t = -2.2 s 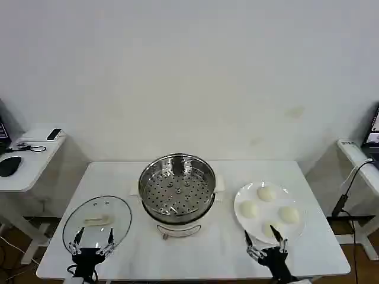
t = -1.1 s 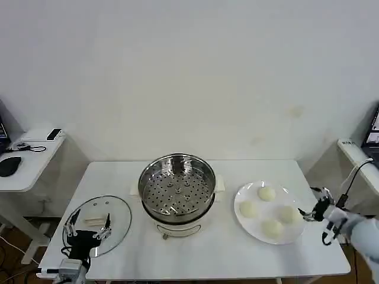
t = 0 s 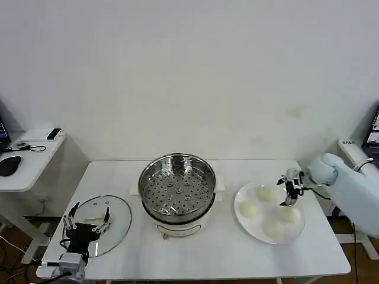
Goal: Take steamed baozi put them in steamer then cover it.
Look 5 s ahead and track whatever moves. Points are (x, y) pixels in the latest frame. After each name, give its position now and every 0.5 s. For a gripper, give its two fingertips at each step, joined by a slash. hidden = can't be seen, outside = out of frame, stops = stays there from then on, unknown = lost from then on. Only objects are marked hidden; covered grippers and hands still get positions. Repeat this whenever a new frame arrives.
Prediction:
white baozi: (267, 193) (267, 193) (267, 193) (268, 192) (271, 172) (239, 156) (204, 148) (181, 161) (175, 169) stops
robot's left gripper: (83, 200)/(109, 205) (82, 200)/(108, 204) (82, 200)/(108, 204) (82, 200)/(108, 204) (82, 198)/(108, 202) (79, 197)/(106, 201) (73, 198)/(100, 202) (66, 201)/(94, 204) (65, 203)/(92, 205) (65, 203)/(93, 205) (69, 200)/(96, 203)
robot's right gripper: (276, 205)/(274, 188) (269, 203)/(266, 187) (268, 203)/(266, 190) (271, 199)/(268, 187) (271, 178)/(269, 165) (241, 151)/(237, 137) (201, 159)/(192, 146) (185, 170)/(174, 160) (180, 175)/(167, 168) (184, 175)/(167, 167) (192, 165)/(175, 154)

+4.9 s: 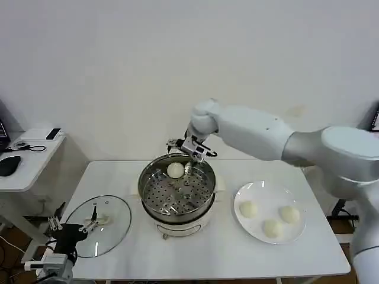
white baozi: (249, 209) (249, 209) (249, 209) (249, 209) (249, 209) (248, 209) (248, 208) (248, 189) (239, 160) (194, 164) (166, 176)
robot's left gripper: (68, 200)/(95, 203) (72, 194)/(99, 198) (80, 189)/(105, 194) (81, 192)/(106, 197) (77, 192)/(103, 198) (76, 193)/(102, 198) (74, 192)/(100, 197) (77, 191)/(103, 196) (78, 188)/(104, 193) (73, 187)/(99, 193) (67, 189)/(94, 194)
robot's right gripper: (188, 168)/(171, 158) (227, 166)/(214, 150) (258, 197)/(250, 178) (261, 216)/(255, 196) (254, 219)/(250, 200) (249, 219)/(246, 204) (247, 218)/(244, 204) (255, 202)/(252, 188) (236, 170)/(234, 154) (189, 169)/(188, 153) (163, 187)/(163, 172)

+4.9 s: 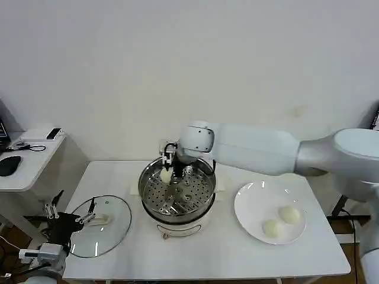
white baozi: (168, 175) (160, 181) (158, 184) stops
white baozi: (272, 228) (272, 228) (272, 228) (272, 228) (272, 228) (272, 228) (272, 228) (272, 228) (274, 228) (274, 227) (276, 221)
robot's left gripper: (67, 189)/(94, 194) (67, 189)/(94, 195) (66, 190)/(93, 195) (69, 188)/(97, 194) (76, 189)/(103, 196) (83, 194)/(108, 201) (83, 199)/(108, 205) (78, 201)/(103, 207) stops
robot's right gripper: (166, 186)/(166, 170) (157, 192)/(157, 177) (155, 194)/(155, 175) (178, 183)/(177, 163) (235, 185)/(233, 164) (279, 213)/(276, 192) (290, 234)/(284, 212) (279, 239)/(274, 218) (276, 240)/(271, 221) (274, 238)/(270, 222) (276, 234)/(272, 218)

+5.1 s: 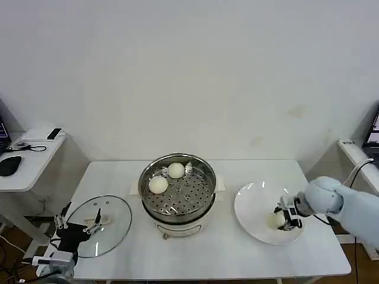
white baozi: (276, 220) (266, 186) (242, 166) (199, 168) (183, 183) (175, 200) (175, 203) stops
robot's left gripper: (75, 201)/(101, 206) (76, 198)/(101, 203) (71, 196)/(97, 201) (62, 196)/(89, 201) (57, 197)/(85, 201) (57, 198)/(85, 201) (57, 198)/(85, 202) (59, 195)/(87, 199) (70, 190)/(96, 195) (83, 190)/(108, 196) (85, 192)/(110, 199)
robot's right gripper: (275, 230)/(272, 215) (269, 197)/(267, 181) (241, 163)/(239, 147) (197, 174)/(190, 159) (179, 198)/(168, 185) (181, 208)/(167, 199) (184, 209)/(166, 197) (188, 187)/(172, 172) (239, 182)/(229, 164) (289, 209)/(282, 189) (303, 226)/(298, 206)

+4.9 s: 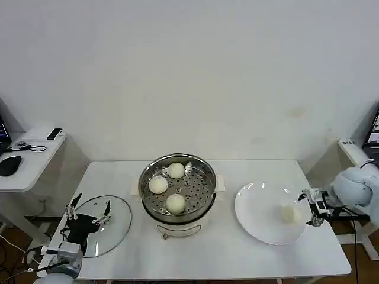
white baozi: (289, 214) (289, 214) (290, 214) (288, 208) (281, 193) (275, 177) (234, 169) (193, 162) (191, 177) (192, 183) (193, 184)
robot's left gripper: (86, 192)/(110, 198) (83, 194)/(107, 200) (82, 195)/(106, 201) (81, 195)/(106, 201) (80, 195)/(105, 201) (81, 192)/(106, 198) (79, 192)/(105, 198) (74, 192)/(100, 197) stops
robot's right gripper: (303, 224)/(297, 204) (298, 224)/(294, 205) (292, 225)/(289, 208) (292, 224)/(289, 210) (290, 215)/(288, 201) (275, 186)/(273, 172) (232, 162)/(232, 147) (193, 172)/(193, 156) (191, 187)/(191, 172) (192, 193)/(193, 175) (190, 182)/(192, 162)

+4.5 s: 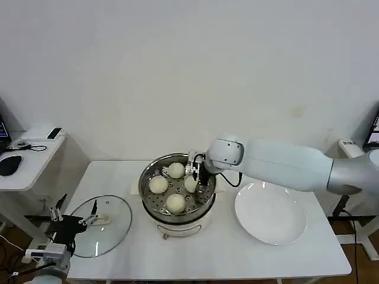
glass lid with cream handle: (98, 226) (98, 226) (98, 226) (98, 226) (98, 226) (98, 226) (98, 226) (98, 226) (97, 225) (94, 222) (85, 213)
robot's left gripper: (70, 193)/(96, 197) (71, 193)/(97, 197) (75, 193)/(101, 198) (80, 196)/(104, 202) (69, 199)/(90, 209) (83, 204)/(92, 218) (90, 210)/(96, 224) (93, 206)/(97, 220) (98, 206)/(98, 206) (97, 205)/(97, 205) (90, 199)/(90, 199)
robot's right gripper: (192, 193)/(193, 175) (190, 182)/(192, 162) (187, 156)/(196, 136) (219, 138)/(239, 125) (284, 163)/(309, 159) (306, 183)/(334, 184) (312, 190)/(340, 192) (313, 194)/(341, 196) (312, 196)/(340, 198) (312, 196)/(340, 198) (307, 196)/(335, 198)

